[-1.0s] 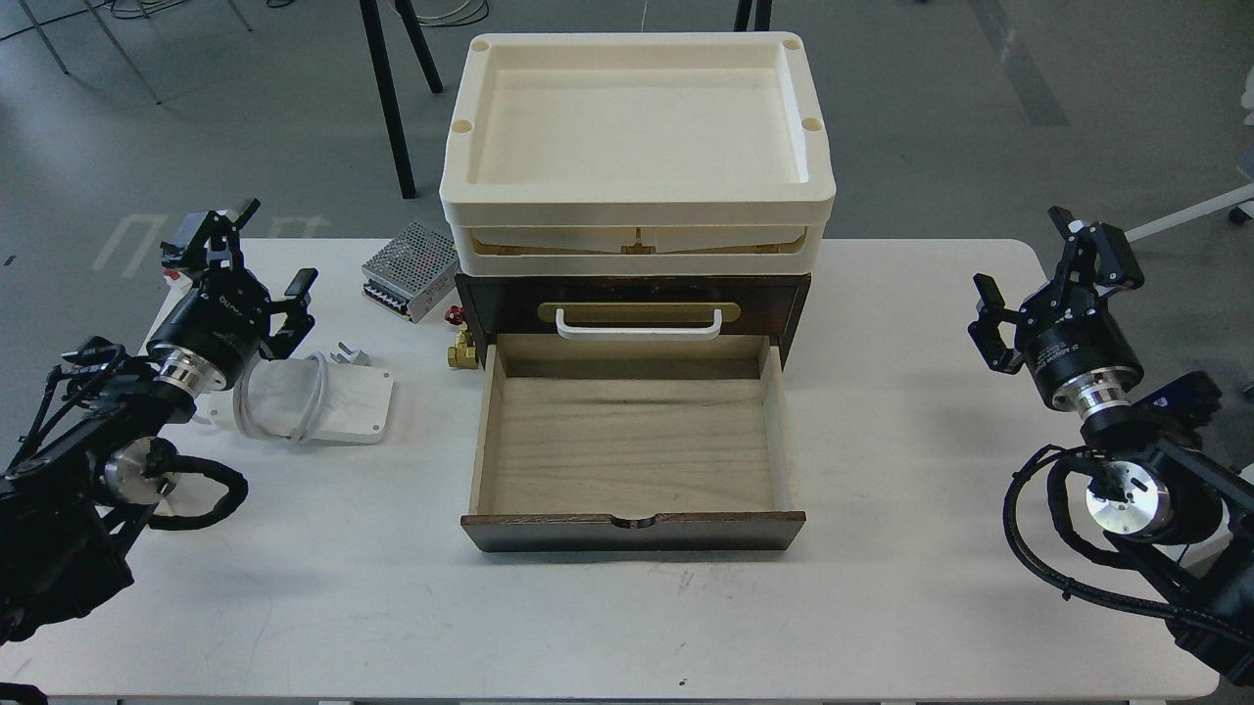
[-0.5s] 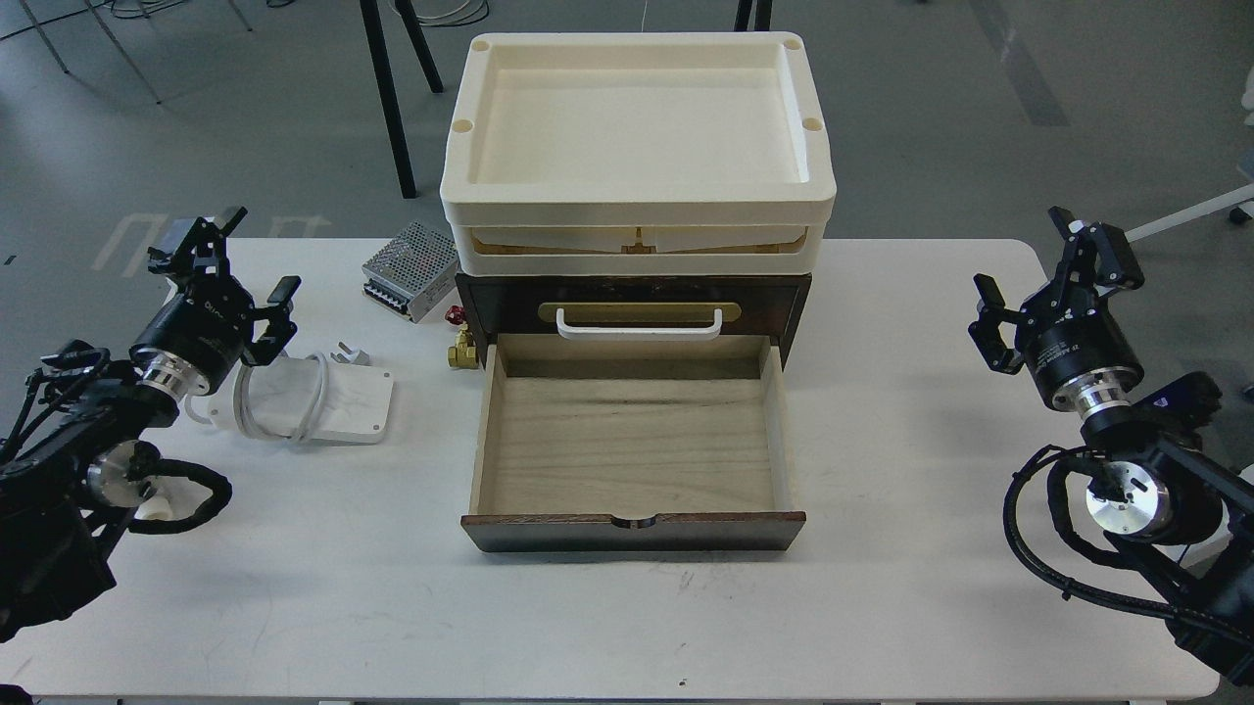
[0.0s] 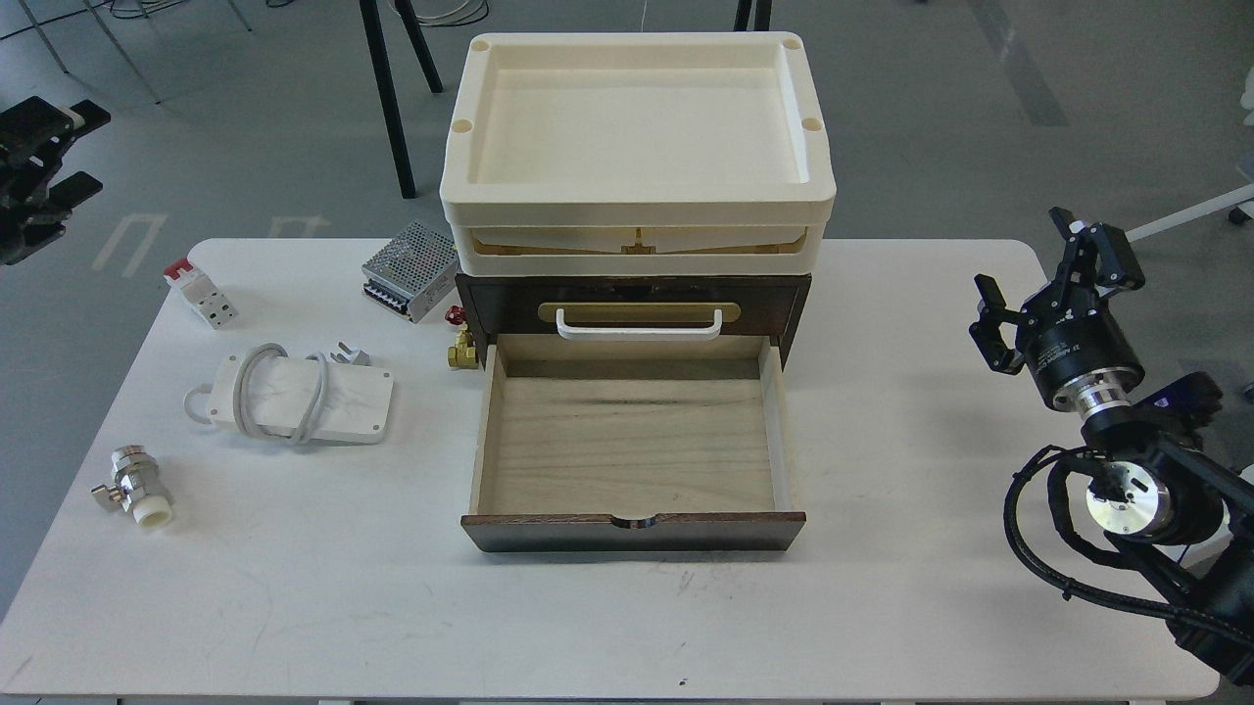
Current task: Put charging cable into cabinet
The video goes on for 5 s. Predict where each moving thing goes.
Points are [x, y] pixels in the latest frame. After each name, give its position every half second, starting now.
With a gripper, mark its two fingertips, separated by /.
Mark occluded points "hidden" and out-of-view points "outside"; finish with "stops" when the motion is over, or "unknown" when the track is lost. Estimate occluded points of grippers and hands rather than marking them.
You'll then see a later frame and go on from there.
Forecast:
white power strip with coiled cable: [298, 398] [298, 398] [298, 398] [298, 398] [301, 403] [302, 398] [156, 284] hidden hidden [523, 172] [612, 379]
robot's left gripper: [105, 136]/[99, 199] [218, 252]/[150, 250] [246, 384]/[180, 360] [270, 388]/[209, 372] [259, 385]/[248, 382] [240, 373]/[239, 373] [74, 281]/[73, 281] outside outside [427, 148]/[426, 149] [531, 351]/[530, 350]

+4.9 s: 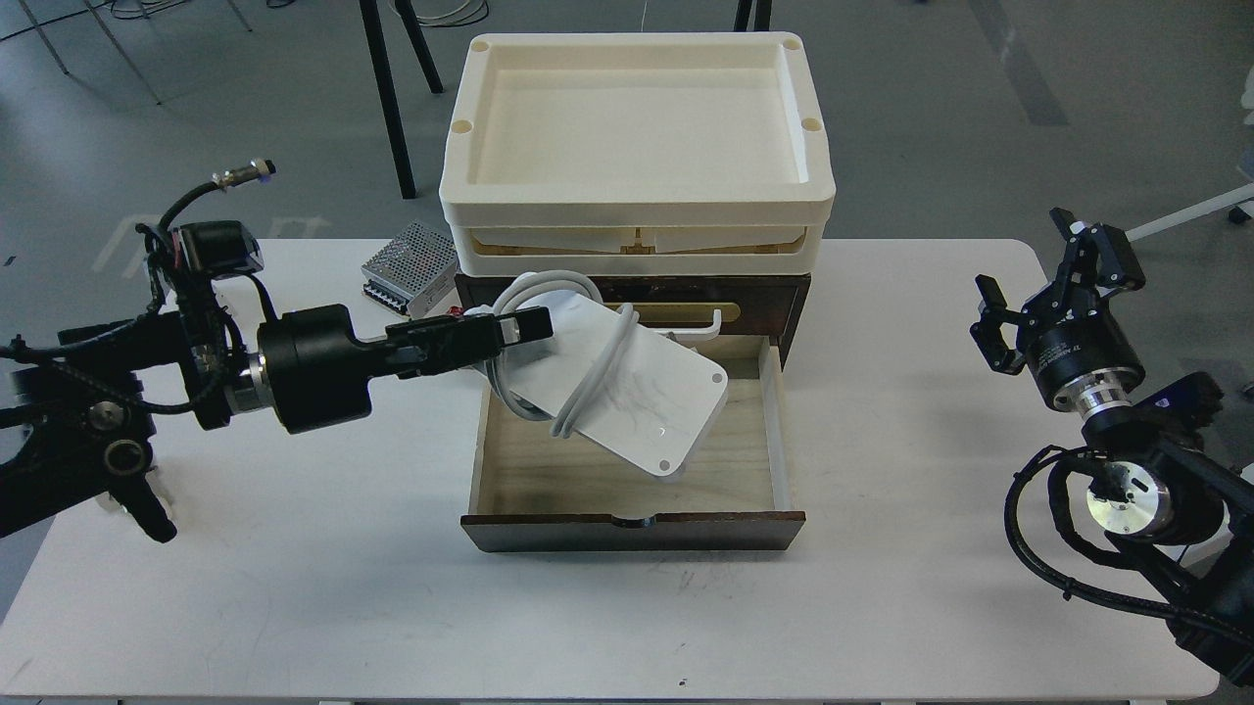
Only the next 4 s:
white power strip with coiled cable: [611, 376] [619, 399] [626, 422] [636, 440] stops
robot's left gripper: [522, 337]/[521, 336] [548, 383]/[547, 384] [564, 412]/[562, 412] [603, 427]/[588, 427] [624, 413]/[589, 408] [567, 378]/[529, 372] [346, 310]/[318, 343] [196, 265]/[224, 330] [196, 275]/[251, 333]

